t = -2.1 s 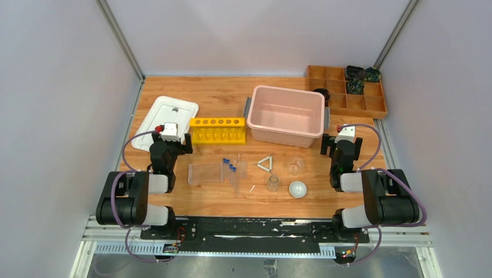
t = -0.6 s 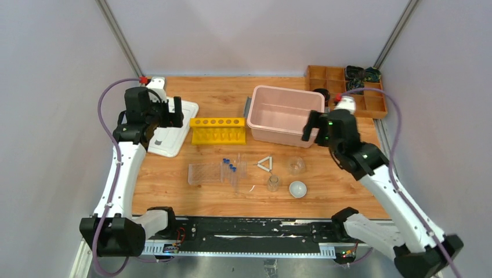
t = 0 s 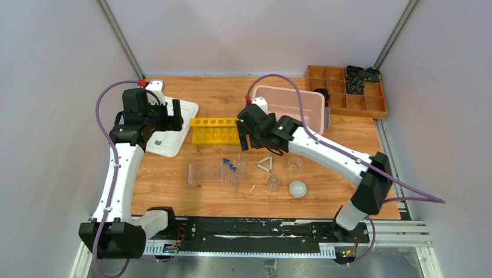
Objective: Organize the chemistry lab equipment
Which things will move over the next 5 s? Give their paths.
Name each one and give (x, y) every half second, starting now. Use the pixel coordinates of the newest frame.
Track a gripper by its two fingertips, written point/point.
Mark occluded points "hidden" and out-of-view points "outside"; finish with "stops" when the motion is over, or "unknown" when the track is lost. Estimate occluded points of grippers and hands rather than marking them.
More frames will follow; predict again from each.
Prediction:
clear glass test tube: (239, 165) (239, 165) (239, 165) (239, 165) (239, 165) (236, 162) (220, 144) (207, 139) (200, 136) stops
robot's left gripper: (159, 119)/(183, 120) (160, 120)/(184, 121) (160, 122)/(184, 122) (161, 121)/(185, 123) (163, 121)/(186, 123) (165, 123)/(188, 125) (178, 125)/(197, 132) (196, 134)/(207, 141) (202, 138)/(207, 141) stops
robot's right gripper: (245, 144)/(266, 139) (233, 157)/(244, 154) (233, 158)/(242, 156) (234, 156)/(242, 154) (236, 156)/(239, 155) (234, 154)/(238, 153) (218, 117)/(222, 117) (205, 108)/(209, 108) (198, 101)/(202, 101) (193, 110)/(208, 108) (192, 116)/(201, 114)

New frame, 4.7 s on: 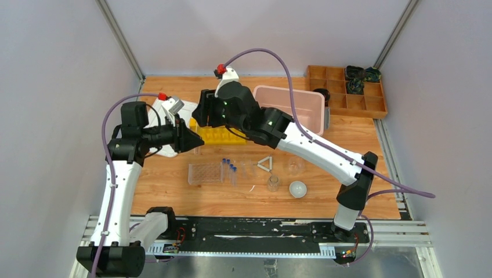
clear glass test tube: (196, 135) (196, 135) hidden hidden hidden hidden hidden hidden hidden hidden (218, 131)
robot's left gripper: (202, 139)/(204, 141) (201, 139)/(204, 141) (194, 133)/(208, 143) (180, 127)/(198, 128) (176, 127)/(194, 126) (175, 128)/(193, 126) (175, 128)/(193, 126) (175, 128)/(193, 126) stops
robot's right gripper: (193, 114)/(205, 112) (194, 119)/(201, 118) (201, 109)/(205, 108) (214, 100)/(218, 98) (209, 102)/(213, 100) (214, 104)/(218, 102) (214, 104)/(218, 102) (215, 109)/(218, 108) (216, 114)/(220, 113) (214, 119)/(226, 114) (231, 107)/(240, 105)

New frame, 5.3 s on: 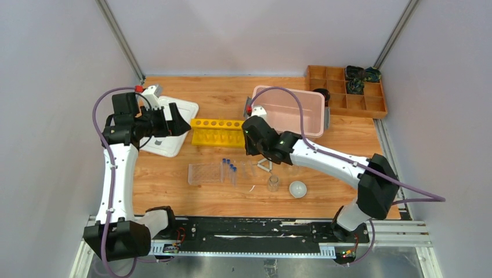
clear glass test tube: (244, 170) (244, 170) (244, 170) (243, 169) (241, 166) (220, 148) (196, 131) (189, 127) (188, 130) (188, 140) (189, 142)
robot's left gripper: (171, 127)/(190, 126) (170, 127)/(190, 126) (171, 127)/(190, 126) (170, 127)/(190, 126) (170, 125)/(190, 125) (179, 128)/(195, 133) (193, 134)/(198, 138) (195, 135)/(197, 137) (195, 134)/(197, 136) (195, 142)/(196, 144) (195, 143)/(196, 145)
robot's right gripper: (246, 146)/(251, 145) (248, 166)/(251, 166) (242, 168)/(245, 167) (241, 169)/(244, 168) (241, 167)/(241, 167) (218, 137)/(218, 137) (192, 123)/(192, 123) (188, 121)/(188, 121) (187, 125)/(187, 125) (182, 122)/(192, 116) (186, 130)/(198, 121)

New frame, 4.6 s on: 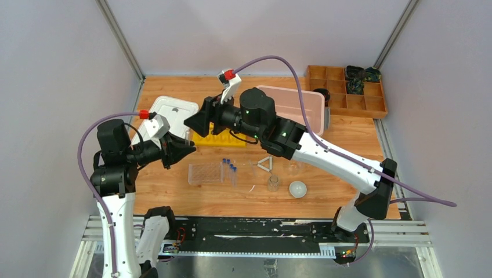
robot's left gripper: (195, 144)/(196, 146) (195, 143)/(196, 145) (194, 141)/(195, 143) (185, 132)/(199, 144) (169, 132)/(188, 132) (160, 136)/(180, 132) stops
robot's right gripper: (184, 122)/(196, 116) (183, 128)/(195, 120) (183, 130)/(186, 128) (192, 121)/(194, 119) (199, 127)/(201, 126) (200, 125)/(202, 124) (200, 124)/(202, 123) (200, 122)/(202, 120) (201, 125)/(202, 124) (201, 126)/(203, 125) (202, 130)/(203, 129)

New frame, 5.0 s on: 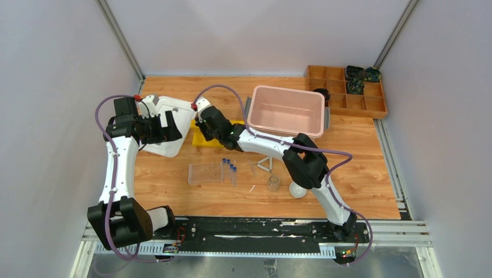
clear glass test tube: (250, 171) (250, 171) (250, 171) (250, 171) (250, 171) (250, 171) (249, 171) (240, 164) (208, 142) (191, 134) (190, 135)
robot's left gripper: (161, 138)/(181, 135) (161, 138)/(181, 135) (160, 137)/(181, 134) (159, 137)/(180, 135) (159, 137)/(180, 134) (159, 136)/(180, 134) (159, 135)/(180, 133) (166, 132)/(185, 134) (189, 138)/(200, 144) (195, 139)/(201, 143) (196, 141)/(198, 142)
robot's right gripper: (202, 130)/(204, 129) (201, 134)/(203, 132) (201, 136)/(207, 131) (242, 159)/(246, 157) (250, 163)/(254, 162) (247, 165)/(251, 164) (243, 164)/(244, 163) (238, 157)/(238, 157) (205, 134)/(205, 134) (191, 127)/(191, 127) (186, 125)/(194, 124)

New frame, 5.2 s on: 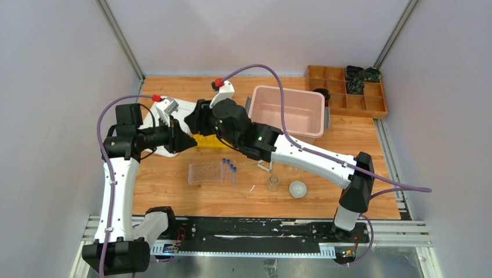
clear glass test tube: (190, 135) (190, 135) (191, 134) hidden hidden hidden hidden hidden hidden hidden (226, 133)
robot's left gripper: (196, 141)/(197, 142) (195, 141)/(197, 143) (193, 139)/(198, 144) (182, 131)/(198, 139) (176, 131)/(195, 136) stops
robot's right gripper: (185, 119)/(196, 118) (182, 127)/(193, 124) (185, 127)/(187, 126) (215, 119)/(218, 118) (220, 120)/(222, 119) (225, 125)/(226, 124) (223, 126)/(224, 125) (223, 126)/(225, 125) (222, 128)/(224, 127) (224, 130)/(225, 129) (224, 122)/(226, 121)

